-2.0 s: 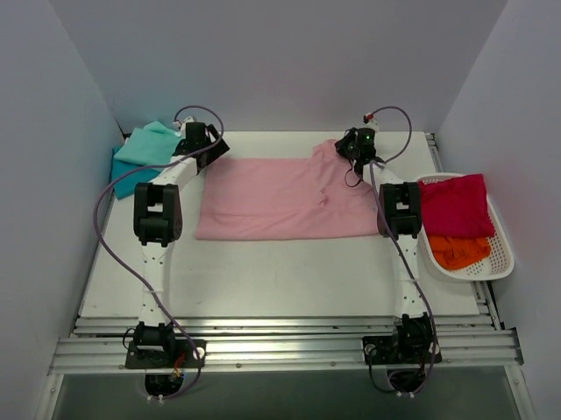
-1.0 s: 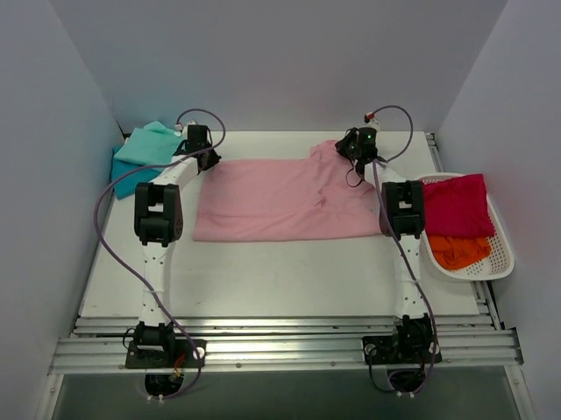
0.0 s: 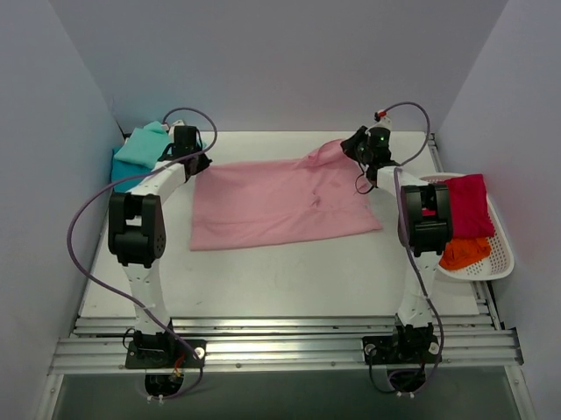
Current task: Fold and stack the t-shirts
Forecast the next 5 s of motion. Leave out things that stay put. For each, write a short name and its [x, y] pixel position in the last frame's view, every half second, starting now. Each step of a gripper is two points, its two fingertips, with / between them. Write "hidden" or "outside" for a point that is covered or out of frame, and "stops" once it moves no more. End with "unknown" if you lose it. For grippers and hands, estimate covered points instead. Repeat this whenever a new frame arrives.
pink t-shirt: [286, 200] [285, 205] [283, 210] [280, 215] [279, 218] [275, 216] [268, 208] [270, 186] stops
robot's left gripper: [204, 164]/[205, 164] [200, 175]/[201, 175] [196, 185]/[196, 185] [183, 221]/[206, 207] [181, 214]/[204, 198] [184, 197]/[207, 182] [182, 196]/[205, 181] [180, 192]/[203, 177] [179, 194]/[202, 179] [181, 199]/[203, 184] [178, 202]/[201, 186]
robot's right gripper: [342, 143]/[343, 144] [342, 150]/[343, 150] [342, 165]/[343, 165] [340, 195]/[363, 205] [349, 203]/[373, 219] [341, 217]/[363, 232] [339, 201]/[340, 202] [321, 139]/[337, 151] [305, 165]/[327, 177] [247, 239]/[271, 245] [233, 244]/[253, 249]

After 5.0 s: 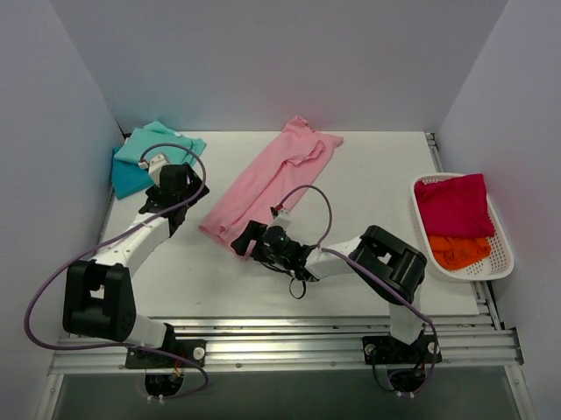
pink t-shirt: [270, 186] [273, 188] [295, 199] [306, 207] [306, 207] [306, 207] [306, 208] [304, 208] [300, 206] [296, 193] [296, 190]
robot's left gripper: [178, 202]/[201, 186] [176, 206]/[198, 189] [191, 211]/[213, 195] [230, 243]/[257, 234] [253, 271]/[279, 267] [274, 264]/[295, 261] [285, 269]/[290, 269] [279, 268]/[279, 268] [268, 265]/[268, 265] [262, 231]/[262, 231] [264, 212]/[264, 212]
robot's right gripper: [233, 244]/[253, 249] [252, 253]/[253, 253] [316, 247]/[329, 253] [333, 249]/[360, 263] [324, 269]/[347, 278] [321, 265]/[342, 274] [331, 271]/[334, 272] [333, 274]/[334, 275] [331, 263]/[332, 264] [322, 238]/[323, 238] [322, 213]/[324, 213]

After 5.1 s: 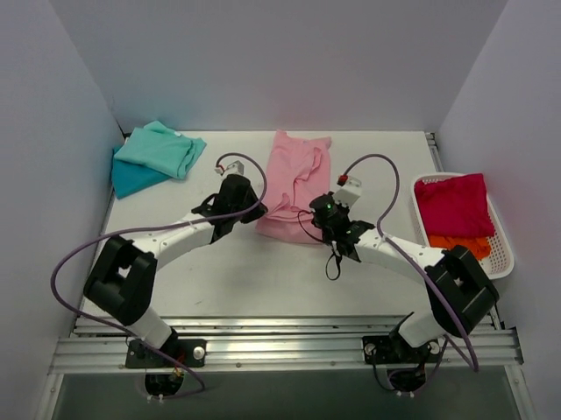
robot's left gripper: [266, 209]/[266, 209] [273, 182]/[273, 182] [254, 176]/[271, 164] [237, 201]/[254, 187] [257, 215]/[273, 202] [258, 215]/[274, 202] [258, 224]/[275, 212] [258, 223]/[275, 212] [261, 214]/[271, 207] [263, 217]/[263, 217] [262, 229]/[262, 229]
robot's right gripper: [322, 211]/[323, 211] [326, 187]/[328, 188] [318, 168]/[343, 181] [337, 193]/[361, 209] [312, 220]/[333, 232] [314, 225]/[316, 226] [314, 225]/[315, 226] [313, 225]/[315, 226] [313, 225]/[315, 226] [314, 226]/[316, 227] [318, 223]/[320, 224]

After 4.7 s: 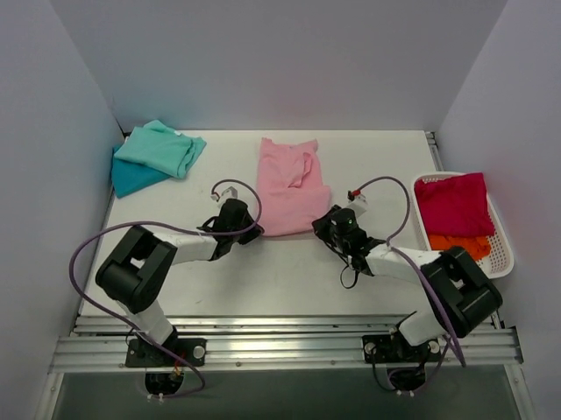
pink t-shirt: [291, 188] [296, 196] [296, 189] [300, 181] [304, 172] [307, 166] [308, 166] [304, 166] [287, 164] [271, 163] [249, 155]
robot's left gripper: [262, 230]/[262, 230] [260, 226]/[260, 226] [264, 201]/[264, 201] [264, 182]/[264, 182] [255, 153]/[270, 142] [233, 144]/[254, 136] [256, 173]/[277, 167] [267, 175]/[288, 169] [279, 171]/[279, 171] [256, 166]/[256, 166] [217, 145]/[217, 145]
robot's right gripper: [315, 224]/[316, 224] [320, 227]/[322, 227] [317, 208]/[318, 208] [321, 190]/[322, 191] [339, 143]/[361, 157] [340, 148]/[363, 164] [357, 159]/[380, 177] [365, 165]/[389, 184] [375, 171]/[396, 191] [372, 168]/[392, 188] [368, 167]/[387, 186]

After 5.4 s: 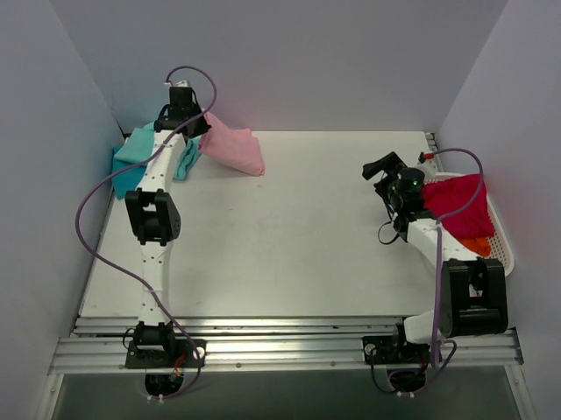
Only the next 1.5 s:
pink t-shirt: [231, 146] [170, 143] [167, 150] [167, 150]
robot's left gripper: [205, 129]/[205, 129] [136, 131]/[138, 129] [111, 160]/[125, 139] [138, 163]/[158, 142]
robot's right gripper: [366, 166]/[386, 185] [364, 167]/[383, 186] [356, 174]/[375, 192] [306, 174]/[332, 180]

